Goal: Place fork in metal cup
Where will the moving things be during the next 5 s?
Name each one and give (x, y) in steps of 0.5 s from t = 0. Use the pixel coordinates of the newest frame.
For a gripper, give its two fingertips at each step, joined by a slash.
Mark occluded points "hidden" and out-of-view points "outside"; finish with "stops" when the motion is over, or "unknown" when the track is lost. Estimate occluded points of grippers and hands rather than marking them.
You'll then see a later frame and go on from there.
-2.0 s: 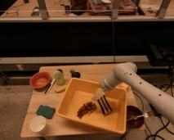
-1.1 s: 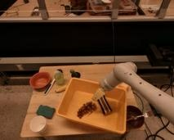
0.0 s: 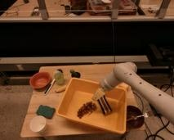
robot's right gripper: (94, 97)/(99, 83) (94, 97)/(99, 83) (98, 93)/(104, 79) (112, 86)/(119, 72) (128, 90)/(136, 77) (128, 90)/(136, 77) (133, 93)/(142, 80) (142, 99)/(152, 87) (146, 109)/(156, 97) (150, 110)/(163, 101) (149, 112)/(164, 105)

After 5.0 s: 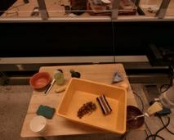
metal fork: (138, 117) (138, 117) (138, 117) (138, 117) (138, 117) (137, 115) (139, 109) (142, 96) (138, 83) (130, 74) (120, 69)
robot's right gripper: (149, 112)/(164, 105) (147, 113)/(162, 106) (147, 114)/(158, 110) (146, 115)/(155, 112) (150, 114)/(151, 113) (149, 112)/(150, 111) (150, 104)/(151, 103) (154, 90)/(155, 89) (150, 77)/(151, 76) (142, 66)/(143, 65) (132, 62)/(132, 61)

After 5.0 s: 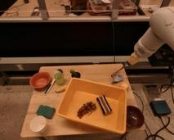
metal fork: (120, 69) (120, 70) (109, 69) (97, 68) (91, 68) (87, 68) (83, 67) (82, 70) (80, 72) (79, 73) (78, 74)
robot's right gripper: (132, 62)/(132, 61) (132, 62)/(132, 61) (122, 62)/(123, 61) (106, 63)/(107, 62) (99, 58)/(100, 57) (93, 56)/(94, 56) (90, 59)/(90, 58) (87, 63)/(88, 62) (84, 66)/(85, 65) (79, 71)/(84, 65) (77, 72)/(85, 64)

